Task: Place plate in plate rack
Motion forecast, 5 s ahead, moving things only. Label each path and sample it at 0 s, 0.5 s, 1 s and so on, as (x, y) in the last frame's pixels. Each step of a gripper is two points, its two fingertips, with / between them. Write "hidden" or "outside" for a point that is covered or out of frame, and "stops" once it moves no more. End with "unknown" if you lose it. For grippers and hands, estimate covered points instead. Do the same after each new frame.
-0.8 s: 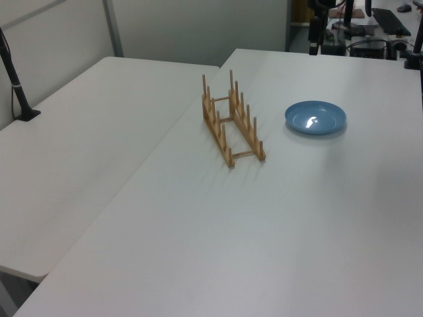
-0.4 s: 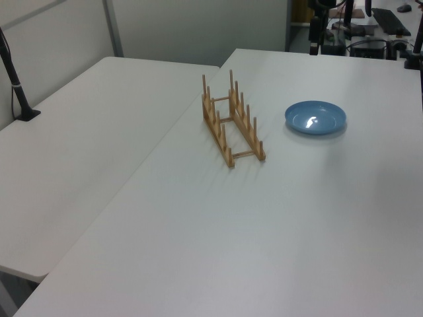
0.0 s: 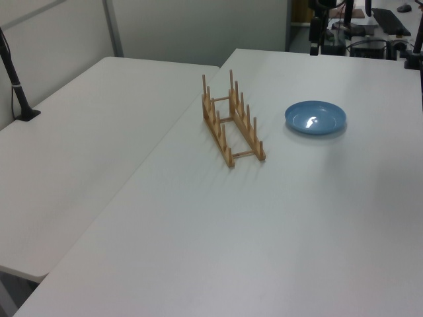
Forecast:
blue plate: (315, 118) (315, 118) (315, 118) (315, 118) (315, 118) (315, 117) (314, 116) (308, 110) (290, 83) (269, 52) (257, 33)
gripper: (320, 46)/(314, 56) (320, 47)/(318, 56) (315, 61)/(316, 71) (311, 80)/(312, 89) (312, 98)/(313, 106) (312, 102)/(312, 104) (311, 102)/(311, 102) (309, 97)/(309, 97) (289, 63)/(289, 64) (275, 28)/(275, 29) (262, 2)/(261, 3)

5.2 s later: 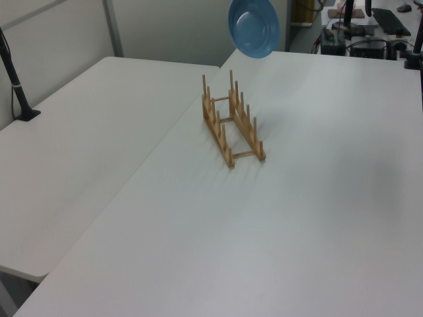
blue plate: (254, 26) (240, 30) (237, 42) (234, 51) (232, 62) (229, 79) (224, 87) stops
gripper: outside outside (240, 8)/(240, 10) (236, 18)/(236, 19) (234, 27)/(234, 29) (230, 45)/(230, 47) (229, 44)/(229, 58) (228, 42)/(222, 70) (229, 78)/(212, 97) (273, 76)/(259, 91) (312, 55)/(301, 68)

